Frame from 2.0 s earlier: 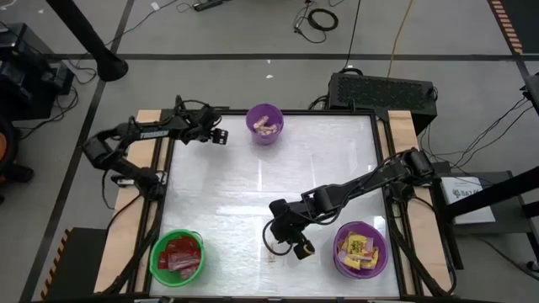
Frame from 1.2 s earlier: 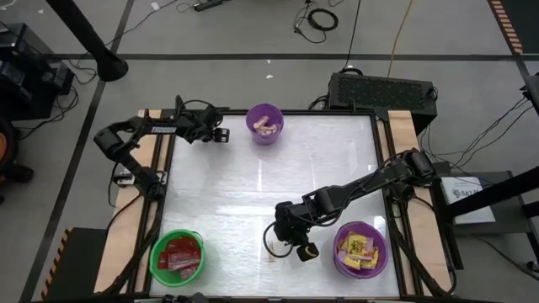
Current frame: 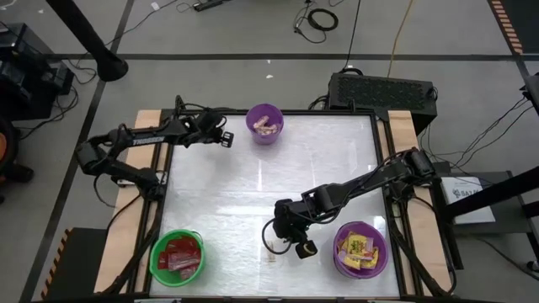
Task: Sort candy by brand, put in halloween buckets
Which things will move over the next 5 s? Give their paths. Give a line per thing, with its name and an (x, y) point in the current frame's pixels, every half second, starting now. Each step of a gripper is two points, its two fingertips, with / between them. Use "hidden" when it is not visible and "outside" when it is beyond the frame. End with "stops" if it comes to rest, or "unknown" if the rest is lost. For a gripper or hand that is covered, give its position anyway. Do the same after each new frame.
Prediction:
pale wrapped candy roll: hidden (237, 133) (254, 121) (265, 116) (264, 120) (264, 126) stops
robot's left gripper: (222, 134)/(222, 134) (238, 141)/(238, 141) (254, 133)/(254, 133) (261, 125)/(261, 126) (254, 118)/(258, 122) (244, 114)/(251, 120) (232, 123)/(237, 132) (216, 139)/(220, 148) (208, 144)/(213, 151) stops
robot's right gripper: (284, 242)/(282, 239) (282, 240)/(281, 237) (281, 238)/(280, 234) (280, 236)/(279, 232) (273, 229)/(273, 225) (271, 227)/(271, 224) (255, 227)/(254, 222) (257, 232)/(251, 217) (270, 253)/(260, 242) (271, 258)/(261, 249) (271, 258)/(265, 252)

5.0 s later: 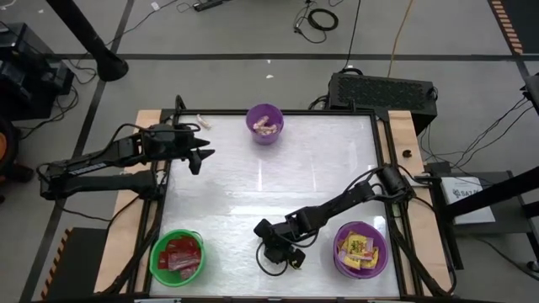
pale wrapped candy roll: hidden hidden (262, 249) (262, 249) hidden hidden hidden (264, 252) (260, 229) (257, 162) hidden
robot's left gripper: (210, 143)/(215, 151) (210, 143)/(215, 151) (210, 143)/(214, 151) (210, 144)/(215, 153) (210, 144)/(215, 153) (211, 145)/(214, 154) (211, 145)/(214, 155) (211, 145)/(215, 154) (211, 143)/(215, 153) (220, 140)/(225, 148) (221, 132)/(229, 137)
robot's right gripper: (271, 258)/(265, 252) (261, 251)/(261, 251) (256, 233)/(256, 232) (257, 247)/(252, 240) (260, 256)/(253, 248) (257, 256)/(252, 250) (262, 251)/(258, 247) (261, 247)/(260, 246) (264, 235)/(264, 235) (256, 168)/(256, 168) (260, 115)/(260, 115)

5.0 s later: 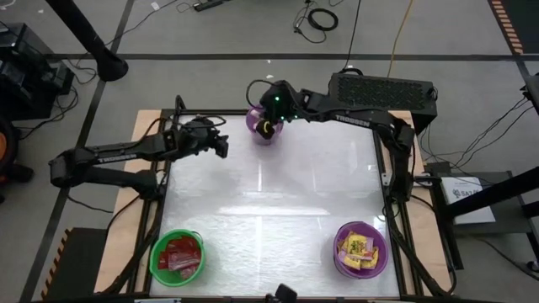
green bucket of red candy: (177, 258) (177, 258) (177, 258) (177, 258) (177, 258) (177, 258) (178, 256) (178, 250) (179, 245) stops
robot's left gripper: (221, 132)/(229, 137) (204, 128)/(213, 127) (203, 129)/(213, 129) (201, 108)/(210, 109) (179, 112)/(190, 113) (191, 118)/(201, 120) (198, 117)/(205, 123) (202, 118)/(201, 128) (203, 122)/(201, 131) (207, 124)/(204, 133) (205, 127)/(205, 127)
robot's right gripper: (260, 115)/(260, 115) (266, 108)/(267, 105) (262, 112)/(265, 107) (237, 118)/(240, 112) (214, 120)/(217, 115) (235, 118)/(237, 113) (270, 132)/(272, 126) (271, 140)/(272, 134) (276, 146)/(277, 140) (275, 150)/(276, 143) (275, 155)/(275, 148)

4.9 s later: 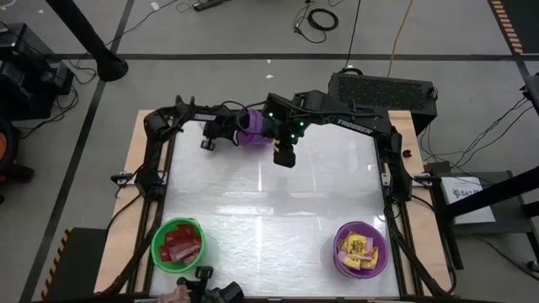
small purple bucket: (254, 127) (270, 127) (286, 127) (292, 127) stops
pale wrapped candy roll: (203, 125) hidden hidden (245, 114) (282, 110) (292, 118) (294, 123) stops
robot's left gripper: (205, 127)/(204, 129) (206, 117)/(206, 117) (215, 122)/(215, 122) (242, 113)/(242, 113) (279, 104)/(279, 104) (295, 112)/(295, 112) (292, 113)/(295, 114) (286, 116)/(286, 119) (247, 122)/(249, 130) (203, 83)/(209, 90) (187, 72)/(195, 74)
robot's right gripper: (275, 154)/(276, 148) (274, 154)/(275, 148) (276, 145)/(277, 138) (287, 119)/(288, 112) (308, 124)/(311, 118) (321, 132)/(324, 126) (320, 131)/(323, 125) (318, 128)/(321, 124) (313, 147)/(316, 143) (328, 150)/(328, 142) (367, 134)/(367, 125)

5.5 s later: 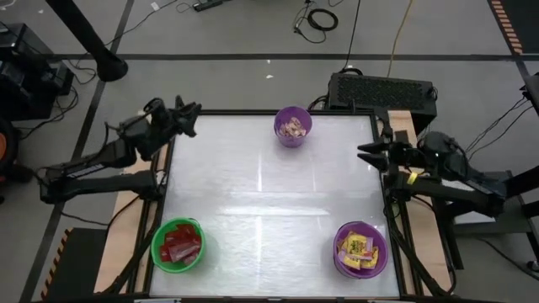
robot's left gripper: (196, 101)/(202, 103) (205, 128)/(208, 131) (199, 138)/(201, 142) (206, 147)/(207, 152) (208, 149)/(212, 157) stops
robot's right gripper: (355, 154)/(355, 148) (355, 156)/(355, 151) (345, 160)/(345, 156) (339, 163)/(338, 159) stops

